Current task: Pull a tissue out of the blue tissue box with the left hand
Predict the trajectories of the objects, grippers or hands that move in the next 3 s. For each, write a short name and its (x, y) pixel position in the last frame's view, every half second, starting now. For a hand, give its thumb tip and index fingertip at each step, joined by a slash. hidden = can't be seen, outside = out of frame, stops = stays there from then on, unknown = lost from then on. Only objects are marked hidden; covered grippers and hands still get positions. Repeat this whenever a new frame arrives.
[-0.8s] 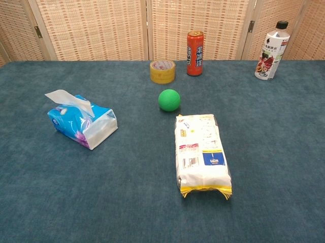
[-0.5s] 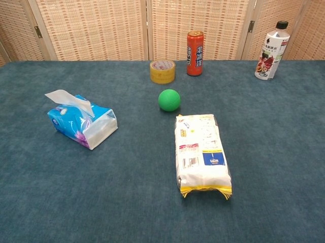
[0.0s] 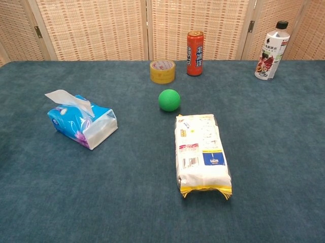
white tissue: (72, 102) (72, 102) (74, 103) (73, 101) (64, 88) (46, 59) (21, 73)
left robot hand: outside (82, 112)/(104, 86) (83, 108)/(96, 96) (78, 97)/(82, 100) (63, 59)/(66, 68) outside outside

